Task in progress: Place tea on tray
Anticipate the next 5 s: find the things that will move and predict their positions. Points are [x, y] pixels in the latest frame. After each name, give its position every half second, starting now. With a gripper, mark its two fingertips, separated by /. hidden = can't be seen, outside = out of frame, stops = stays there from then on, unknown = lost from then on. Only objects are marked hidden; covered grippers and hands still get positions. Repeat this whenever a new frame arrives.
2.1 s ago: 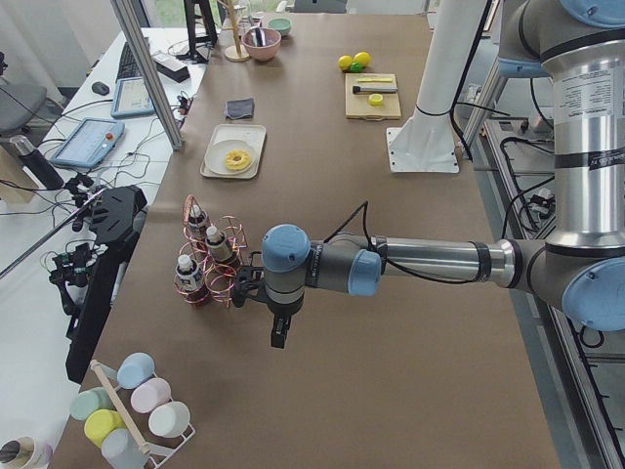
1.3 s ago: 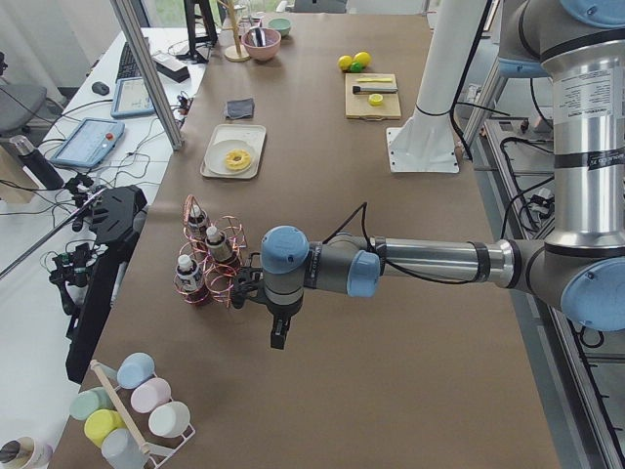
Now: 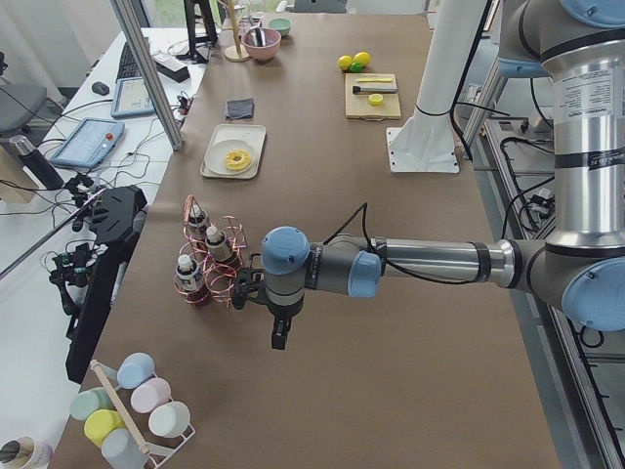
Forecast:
robot's left gripper: [281, 343]/[289, 308] [283, 345]/[290, 310] [284, 345]/[291, 311] [282, 344]/[290, 309] [270, 328]/[282, 295] [251, 296]/[268, 266] [243, 260]/[259, 233] [235, 251]/[253, 227] [232, 242]/[245, 218] [225, 237]/[238, 213] [214, 245]/[226, 222]

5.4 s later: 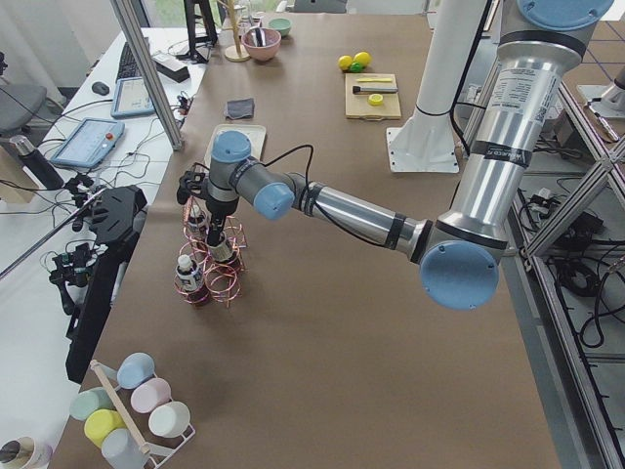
tea bottle with white cap: [223, 251] [223, 251] [223, 251] [223, 251] [223, 251] [223, 251] [222, 249] [221, 242] [219, 225] [217, 197] [245, 167]
robot's left gripper: [213, 245]/[221, 220] [214, 244]/[220, 219] [213, 244]/[219, 222] [211, 245]/[217, 223] [207, 247]/[213, 226] [208, 243]/[214, 224] [209, 240]/[212, 230] [207, 232]/[210, 223] [208, 209]/[210, 200] [202, 181]/[204, 172] [229, 141]/[230, 133]

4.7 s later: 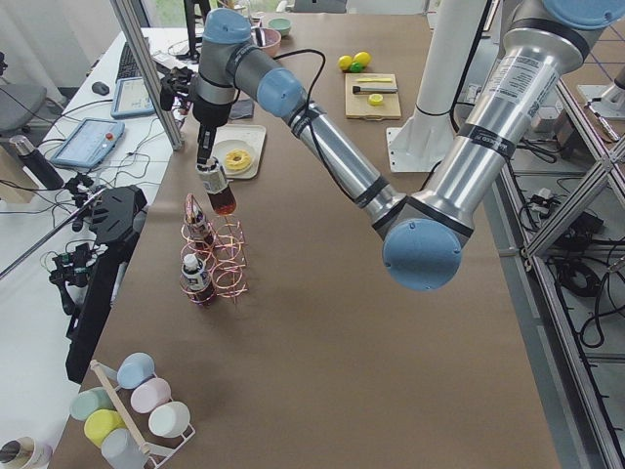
tea bottle with white cap: [216, 187] [264, 155] [289, 135] [308, 123] [315, 125] [319, 127] [318, 129] stops
robot's left gripper: [202, 164]/[204, 155] [253, 132]/[253, 124] [287, 112]/[286, 106] [307, 101]/[306, 95] [317, 104]/[316, 99] [314, 109]/[313, 104] [313, 113]/[312, 107] [314, 111]/[312, 96] [305, 120]/[306, 104] [298, 149]/[301, 134] [278, 170]/[279, 153]

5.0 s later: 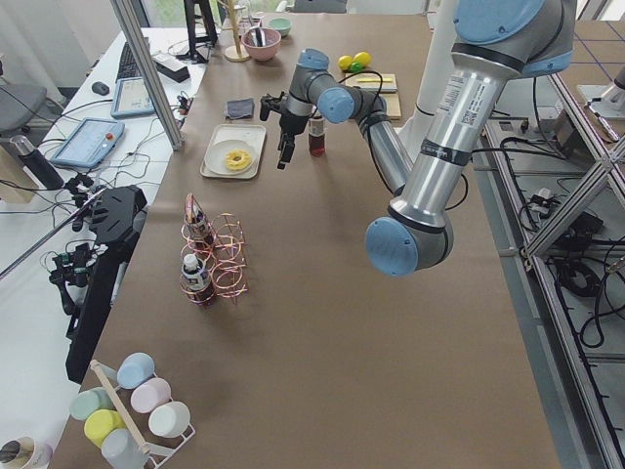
robot's left gripper: [280, 169]/[281, 152] [265, 191]/[268, 174] [248, 229]/[257, 210] [239, 256]/[252, 233] [242, 276]/[255, 250] [246, 305]/[260, 278] [250, 322]/[265, 293] [252, 332]/[268, 303] [253, 338]/[268, 308] stops
robot's right gripper: [308, 2]/outside [311, 11]/[315, 6] [307, 24]/[312, 19] [311, 44]/[317, 38] [320, 61]/[326, 52] [321, 75]/[326, 66] [320, 91]/[322, 79] [317, 102]/[318, 88] [313, 112]/[313, 97] [312, 114]/[313, 100] [315, 116]/[316, 105]

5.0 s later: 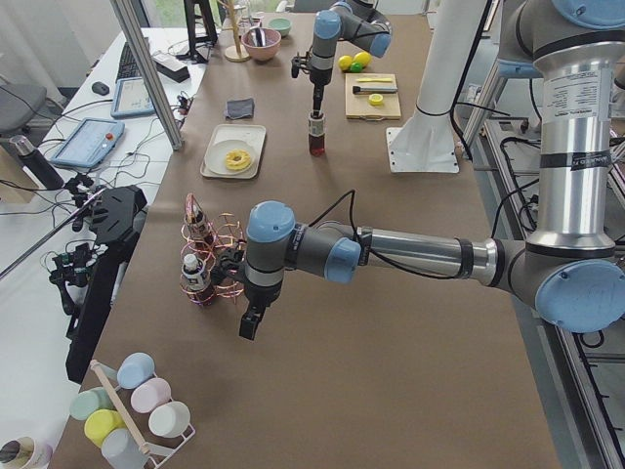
tea bottle with white cap: [316, 132] [316, 132] [305, 118] [283, 107] [262, 104] [245, 107] [238, 110] [237, 113] stops
robot's left gripper: [250, 337]/[265, 307] [249, 336]/[265, 306] [249, 337]/[264, 307] [249, 337]/[265, 307] [248, 333]/[264, 303] [243, 332]/[259, 302] [234, 333]/[251, 303] [233, 333]/[249, 302] [234, 334]/[250, 303] [235, 337]/[250, 306] [237, 342]/[253, 311]
robot's right gripper: [315, 116]/[316, 104] [316, 115]/[316, 109] [307, 100]/[308, 95] [280, 82]/[282, 77] [254, 85]/[256, 80] [238, 85]/[240, 80] [229, 94]/[231, 89] [229, 100]/[230, 95] [229, 101]/[231, 93] [230, 89]/[234, 77] [261, 70]/[263, 57]

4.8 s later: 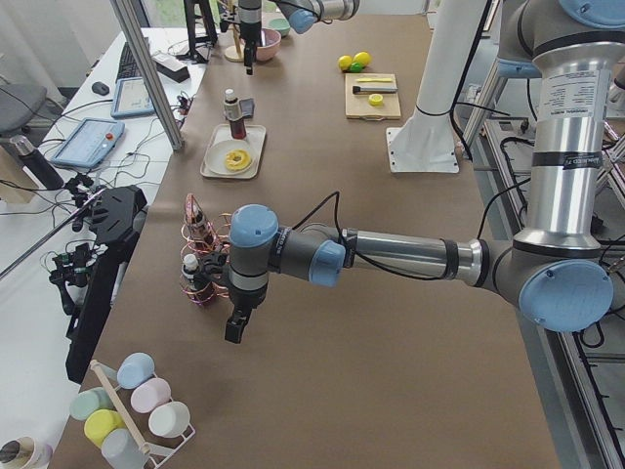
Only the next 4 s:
robot's left gripper: [236, 340]/[252, 309] [242, 349]/[256, 317] [254, 363]/[266, 329] [259, 367]/[271, 333] [260, 363]/[271, 329] [263, 360]/[273, 326] [266, 352]/[276, 317] [267, 353]/[277, 319] [268, 358]/[277, 323]
robot's right gripper: [248, 76]/[252, 63] [275, 53]/[275, 39] [292, 19]/[289, 7] [300, 10]/[298, 1] stops

